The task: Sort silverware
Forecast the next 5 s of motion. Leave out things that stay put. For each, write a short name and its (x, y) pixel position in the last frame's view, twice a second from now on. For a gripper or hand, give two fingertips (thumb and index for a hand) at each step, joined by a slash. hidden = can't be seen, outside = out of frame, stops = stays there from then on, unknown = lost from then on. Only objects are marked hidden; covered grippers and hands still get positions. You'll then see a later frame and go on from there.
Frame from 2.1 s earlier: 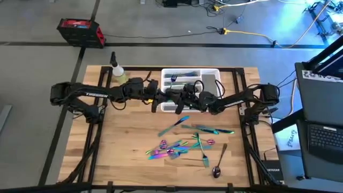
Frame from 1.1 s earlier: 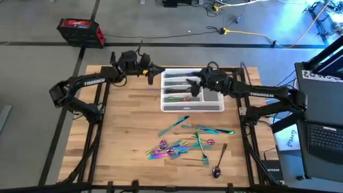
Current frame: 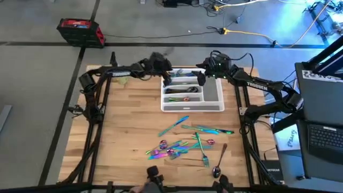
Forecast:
left gripper: (170, 75)/(171, 72) (173, 82)/(173, 79) (172, 82)/(173, 78) (172, 81)/(173, 78) (172, 80)/(173, 78) (173, 80)/(173, 78) (174, 77)/(174, 75) (176, 75)/(176, 73) stops
right gripper: (191, 72)/(196, 65) (190, 72)/(194, 66) (190, 72)/(194, 66) (190, 72)/(195, 66) (191, 71)/(195, 65) (191, 70)/(196, 64) (194, 63)/(199, 57) (198, 56)/(204, 50) stops
hand on the left: (144, 188)/(148, 182) (152, 189)/(151, 183) (152, 188)/(151, 182) (152, 188)/(150, 182) (152, 188)/(152, 182) (153, 189)/(155, 183) (153, 188)/(159, 182) (153, 190)/(158, 186) (154, 188)/(160, 183) stops

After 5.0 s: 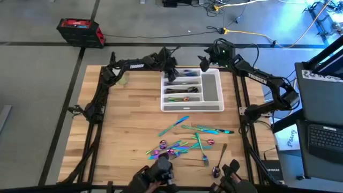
iridescent blue fork: (179, 73) (181, 79) (180, 81) stops
small iridescent spoon: (156, 146) (156, 146) (156, 146) (156, 146) (156, 146) (156, 146) (156, 146) (156, 146) (156, 146) (158, 144) (166, 131)
left gripper: (177, 74)/(178, 72) (181, 80)/(182, 79) (180, 82)/(181, 80) (179, 81)/(180, 78) (178, 79)/(180, 74) (168, 107)/(168, 99) (161, 127)/(161, 119) (155, 145)/(156, 137) (155, 148)/(155, 141) (155, 148)/(155, 141) (155, 144)/(155, 137)
right gripper: (198, 56)/(204, 50) (198, 56)/(204, 50) (198, 57)/(204, 50) (196, 62)/(200, 55) (192, 70)/(193, 61) (181, 89)/(185, 78) (172, 115)/(174, 105) (164, 143)/(163, 135) (162, 146)/(161, 142) (164, 142)/(163, 140) (173, 130)/(172, 127)

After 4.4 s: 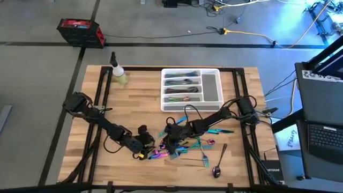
small iridescent spoon: (156, 146) (165, 133) (173, 120) (181, 107) (179, 100) stops
left gripper: (155, 148)/(155, 142) (155, 144)/(155, 138) (156, 140)/(155, 134) (156, 136)/(154, 130) (156, 136)/(154, 130) (156, 136)/(154, 130) (156, 135)/(155, 129) (156, 136)/(155, 130) (156, 138)/(155, 132) stops
right gripper: (162, 145)/(161, 142) (171, 132)/(170, 130) (180, 120)/(179, 117) (188, 107)/(188, 105) (186, 100)/(186, 98) (185, 98)/(185, 96) (185, 103)/(185, 96) (181, 121)/(181, 112) (173, 143)/(172, 135) (170, 146)/(169, 140) (169, 143)/(168, 140)

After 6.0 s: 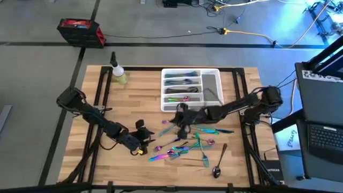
small iridescent spoon: (172, 122) (176, 100) (173, 95) (168, 102) (165, 106) (163, 107) (162, 108) (162, 108) (163, 107) (167, 105) (172, 94)
left gripper: (155, 140)/(154, 133) (157, 138)/(155, 132) (160, 136)/(159, 130) (170, 126)/(170, 120) (172, 122)/(172, 115) (172, 120)/(172, 112) (172, 119)/(172, 109) (172, 117)/(171, 108) (172, 113)/(171, 109) (171, 107)/(171, 105) (172, 94)/(172, 93)
right gripper: (170, 123)/(170, 121) (176, 100)/(176, 99) (171, 95)/(172, 93) (167, 102)/(167, 100) (163, 106)/(163, 104) (162, 107)/(162, 106) (161, 109)/(161, 107) (161, 109)/(161, 107) (162, 107)/(162, 105) (169, 102)/(166, 96) (181, 94)/(179, 87)

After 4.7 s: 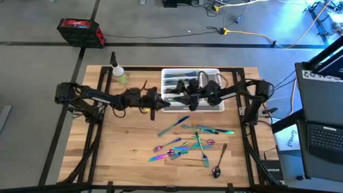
small iridescent spoon: (169, 104) (173, 87) (177, 94) (181, 100) (181, 99) (181, 99) hidden hidden hidden hidden (178, 97)
left gripper: (170, 105)/(170, 103) (173, 87)/(173, 85) (175, 93)/(176, 91) (177, 98)/(178, 96) (177, 98)/(178, 96) (177, 98)/(178, 96) (177, 98)/(178, 94) (172, 93)/(175, 85) (164, 92)/(166, 85) (160, 103)/(160, 98) (160, 116)/(160, 115)
right gripper: (173, 99)/(168, 91) (186, 91)/(186, 84) (187, 91)/(188, 83) (188, 91)/(189, 83) (183, 95)/(183, 87) (178, 99)/(179, 92) (178, 98)/(179, 95) (177, 94)/(177, 92) (176, 92)/(177, 90) (177, 94)/(177, 92) (176, 99)/(176, 96)

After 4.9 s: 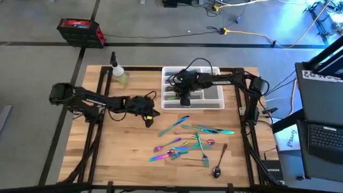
iridescent purple fork: (167, 145) (167, 145) (167, 145) (167, 145) (167, 145) (165, 145) (163, 137) (167, 127) (168, 128) (167, 130) (165, 132)
left gripper: (160, 115)/(160, 113) (159, 123)/(159, 121) (157, 132)/(157, 131) (150, 147)/(150, 145) (151, 153)/(151, 151) (152, 156)/(152, 155) (152, 154)/(152, 152) (156, 149)/(156, 145) (162, 146)/(162, 138) (165, 144)/(165, 137) (166, 142)/(166, 138)
right gripper: (177, 97)/(177, 94) (173, 106)/(173, 101) (169, 119)/(169, 112) (168, 144)/(166, 137) (164, 149)/(162, 143) (162, 147)/(161, 145) (161, 139)/(161, 136) (166, 127)/(166, 125) (167, 128)/(167, 126) (166, 130)/(166, 128) (165, 131)/(165, 129)

